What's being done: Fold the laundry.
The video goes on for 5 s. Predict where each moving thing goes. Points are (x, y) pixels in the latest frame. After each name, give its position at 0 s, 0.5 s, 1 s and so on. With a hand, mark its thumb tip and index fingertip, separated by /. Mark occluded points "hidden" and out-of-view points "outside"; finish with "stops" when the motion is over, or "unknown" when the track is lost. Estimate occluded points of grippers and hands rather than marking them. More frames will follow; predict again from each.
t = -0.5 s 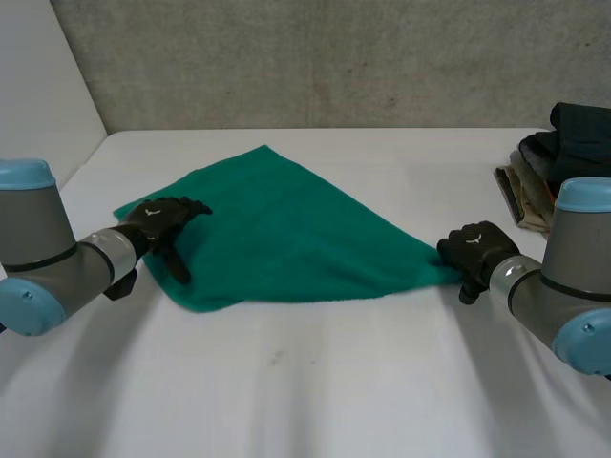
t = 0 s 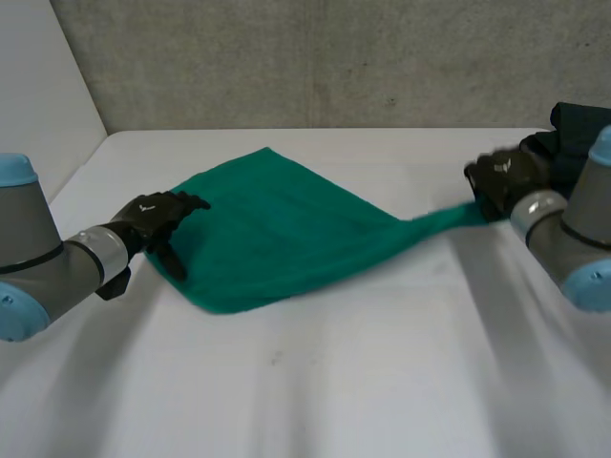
green towel: (277, 232) (280, 227) (282, 222) (284, 218) (284, 220) (284, 219) (295, 216) (331, 230) (318, 248) (309, 251) (318, 245)
left black-gloved robot hand: (182, 278)/(209, 206) (198, 265)/(220, 212) (214, 252)/(230, 217) (226, 247)/(239, 223) (221, 270)/(239, 234) (223, 259)/(239, 227) (229, 226)/(242, 201) (260, 235)/(266, 211) (252, 250)/(255, 226) (240, 251)/(242, 228) (213, 234)/(214, 214)
right black-gloved robot hand: (491, 218)/(476, 198) (470, 254)/(450, 214) (449, 290)/(425, 230) (429, 316)/(401, 241) (410, 305)/(385, 232) (399, 295)/(376, 223) (388, 260)/(373, 227) (412, 188)/(399, 169) (421, 221)/(390, 165) (398, 255)/(367, 214) (437, 231)/(420, 203)

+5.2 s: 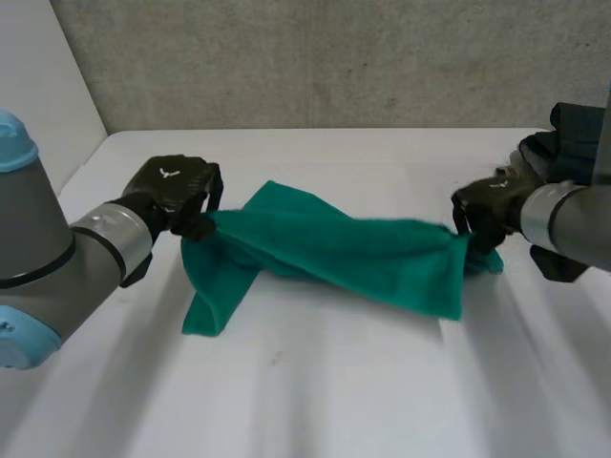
green towel: (328, 256) (341, 208) (341, 206) (327, 246) (322, 246) (321, 244) (320, 244) (320, 232) (319, 167) (313, 161) (317, 235)
left black-gloved robot hand: (210, 231)/(212, 212) (215, 213)/(223, 192) (213, 243)/(231, 201) (184, 306)/(211, 245) (152, 303)/(178, 257) (160, 282)/(179, 242) (154, 265)/(166, 235) (126, 233)/(135, 216) (103, 140)/(110, 126) (109, 175)/(115, 161) (128, 240)/(131, 225)
right black-gloved robot hand: (474, 250)/(463, 233) (490, 198)/(479, 179) (500, 199)/(488, 179) (497, 251)/(483, 230) (492, 257)/(478, 233) (491, 260)/(476, 235) (498, 260)/(479, 236) (514, 235)/(493, 214) (519, 140)/(508, 121) (506, 171)/(486, 147) (479, 265)/(450, 234)

